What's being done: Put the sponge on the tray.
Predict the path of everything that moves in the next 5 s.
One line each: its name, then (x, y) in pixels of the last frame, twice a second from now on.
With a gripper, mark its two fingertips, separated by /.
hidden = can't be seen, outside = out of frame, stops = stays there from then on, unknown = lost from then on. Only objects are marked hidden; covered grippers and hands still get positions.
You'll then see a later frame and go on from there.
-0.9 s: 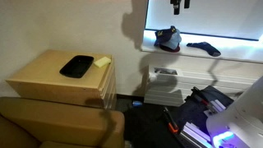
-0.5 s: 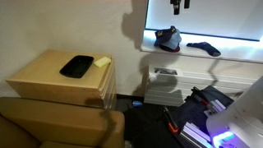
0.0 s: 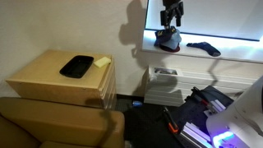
gripper: (178, 25)/(169, 32) (158, 36)/(150, 44) (146, 43)/(136, 51) (122, 51)/(110, 56) (122, 54)/(109, 57) (120, 56)/(108, 56) (118, 58)/(106, 56) (114, 63)/(102, 59) (112, 63)/(103, 57) (108, 64)/(102, 57) (106, 64)/(101, 59)

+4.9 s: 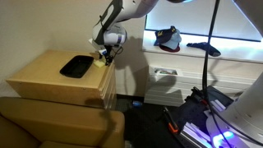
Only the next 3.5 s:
yellow sponge: (102, 62) (101, 61) (102, 54) (89, 51) (81, 63) (80, 67) stops
gripper: (107, 65)/(101, 59) (105, 63)/(102, 60) (106, 56)/(105, 56) (92, 48)/(92, 47) (84, 64)/(83, 63) (84, 66)/(83, 66) (85, 63)/(81, 61) (97, 56)/(87, 53)

